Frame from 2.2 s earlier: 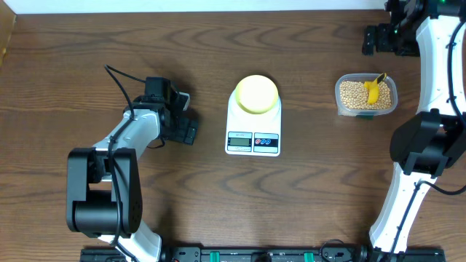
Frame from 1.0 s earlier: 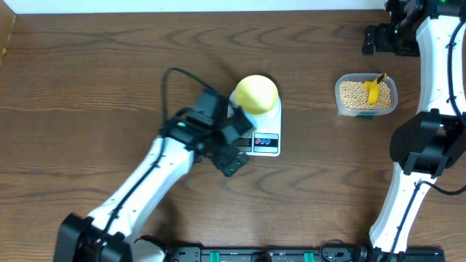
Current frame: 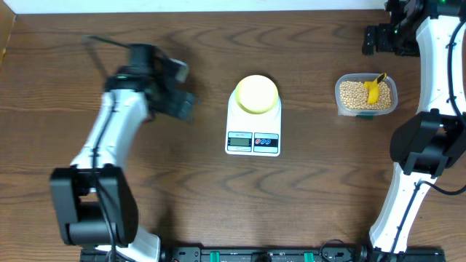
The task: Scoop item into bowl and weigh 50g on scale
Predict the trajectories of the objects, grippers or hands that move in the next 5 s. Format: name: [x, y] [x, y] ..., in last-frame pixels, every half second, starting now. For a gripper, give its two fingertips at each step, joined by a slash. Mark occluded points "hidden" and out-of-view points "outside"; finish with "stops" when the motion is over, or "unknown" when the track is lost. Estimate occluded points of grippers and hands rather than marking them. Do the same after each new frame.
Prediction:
robot's left gripper: [160, 93]/[190, 104] [112, 91]/[144, 88] [112, 92]/[144, 89] [111, 89]/[143, 84] [181, 116]/[205, 114] [258, 149]/[269, 175] [259, 157]/[268, 182] [253, 141]/[257, 171] [262, 149]/[262, 178] stops

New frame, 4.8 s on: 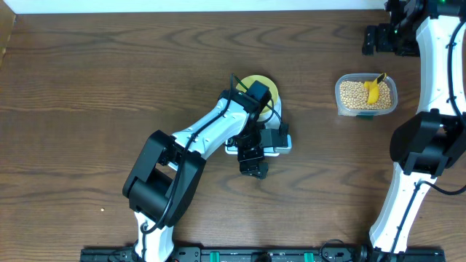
robot's left gripper: [263, 149]/[263, 178] [261, 145]/[262, 173] [261, 144]/[261, 172] [260, 145]/[261, 173] [261, 145]/[261, 172] [261, 145]/[261, 172] [261, 144]/[261, 172] [263, 142]/[264, 169] [260, 137]/[263, 166] [230, 142]/[245, 166] [208, 140]/[227, 160]

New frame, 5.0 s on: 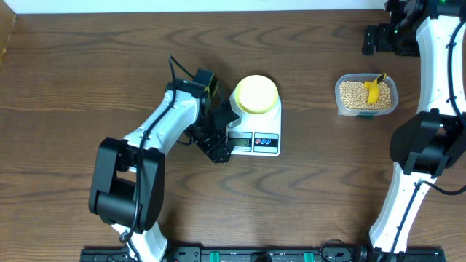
robot's left gripper: [208, 140]/[227, 160] [205, 132]/[218, 158] [205, 128]/[215, 156] [212, 132]/[214, 162] [218, 132]/[213, 162] [220, 129]/[216, 160] [226, 127]/[223, 157] stops
robot's right gripper: [365, 50]/[401, 51] [364, 50]/[401, 51] [364, 50]/[401, 51] [365, 50]/[401, 51] [365, 50]/[401, 51] [364, 50]/[401, 51] [364, 50]/[401, 51] [365, 50]/[401, 51] [365, 50]/[401, 51] [364, 49]/[400, 50] [369, 57]/[407, 58]

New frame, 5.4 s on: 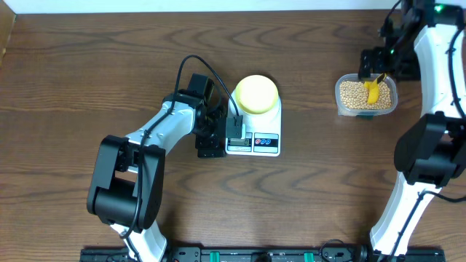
robot's right gripper: [360, 78]/[395, 79] [367, 80]/[383, 81] [370, 81]/[380, 82] [368, 83]/[375, 83] [371, 85]/[374, 85] [373, 84]/[373, 84] [376, 83]/[376, 83] [377, 82]/[377, 82] [380, 86]/[380, 86] [385, 85]/[385, 85] [383, 83]/[384, 83]

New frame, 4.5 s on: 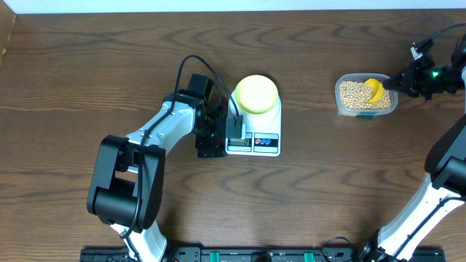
yellow measuring scoop: [376, 90] [379, 89] [381, 89] [383, 87] [376, 81] [366, 76] [341, 72] [307, 71] [280, 71] [262, 79] [263, 82]
robot's right gripper: [385, 85]/[385, 85] [383, 83]/[384, 83] [389, 83]/[389, 83] [400, 83]/[400, 83] [398, 79]/[398, 79] [390, 72]/[390, 72] [357, 65]/[357, 65] [320, 66]/[320, 66] [293, 64]/[293, 64] [273, 73]/[273, 73] [273, 76]/[273, 76]

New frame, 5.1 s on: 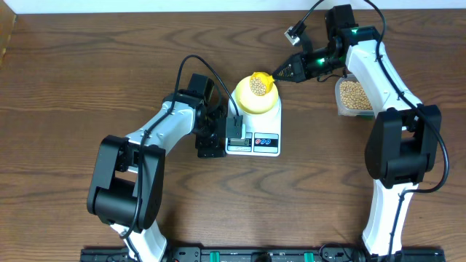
yellow measuring scoop: [264, 82] [259, 87] [252, 87] [254, 85] [256, 85] [256, 86] [253, 87] [250, 88] [249, 91] [248, 96] [248, 101]
robot's right gripper: [273, 76]/[273, 76] [267, 83]/[267, 83] [261, 88]/[261, 88] [266, 91]/[266, 91] [268, 91]/[268, 91] [267, 92]/[267, 92] [264, 95]/[264, 95] [262, 95]/[262, 95] [261, 98]/[261, 98] [258, 105]/[258, 105] [262, 107]/[262, 107]

